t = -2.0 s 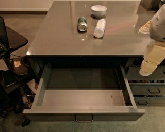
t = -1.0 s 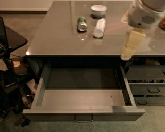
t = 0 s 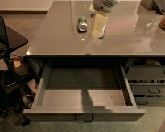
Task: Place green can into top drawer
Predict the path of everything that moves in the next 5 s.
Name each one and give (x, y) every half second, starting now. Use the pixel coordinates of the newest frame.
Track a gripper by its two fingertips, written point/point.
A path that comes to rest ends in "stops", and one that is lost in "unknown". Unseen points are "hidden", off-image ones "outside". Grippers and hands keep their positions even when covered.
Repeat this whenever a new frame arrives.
robot gripper with yellow fingers: (94, 40)/(90, 9) (93, 39)/(92, 8) (88, 37)/(92, 10) (83, 35)/(92, 11) (80, 29)/(90, 8) (77, 24)/(88, 5) (76, 20)/(88, 3) (74, 22)/(87, 6) (70, 22)/(84, 9) (72, 23)/(86, 10) (73, 26)/(88, 13)

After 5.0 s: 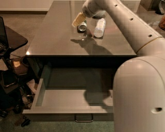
green can: (82, 24) (82, 24) (82, 24) (82, 24) (82, 24) (81, 24) (80, 23) (81, 22) (83, 23) (89, 21) (96, 25)
robot gripper with yellow fingers: (73, 26)/(88, 13) (75, 27)/(90, 16) (74, 29)/(89, 17) (72, 31)/(88, 19) (73, 29)/(87, 19) (75, 27)/(85, 20) (76, 27)/(83, 21) (78, 25)/(83, 21) (80, 24)/(85, 20) (87, 20)/(91, 16) (93, 22)/(97, 18)

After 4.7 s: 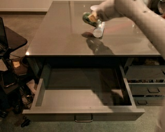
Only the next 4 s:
green can: (91, 20) (98, 27) (104, 34) (105, 49) (111, 91) (113, 95) (115, 98) stops
robot gripper with yellow fingers: (89, 18)/(93, 14) (96, 24)/(99, 20) (102, 30)/(105, 25) (100, 33)/(102, 29) (96, 41)/(98, 39) (97, 44)/(99, 42) (98, 47)/(100, 45) (95, 51)/(103, 42) (87, 63)/(114, 35)

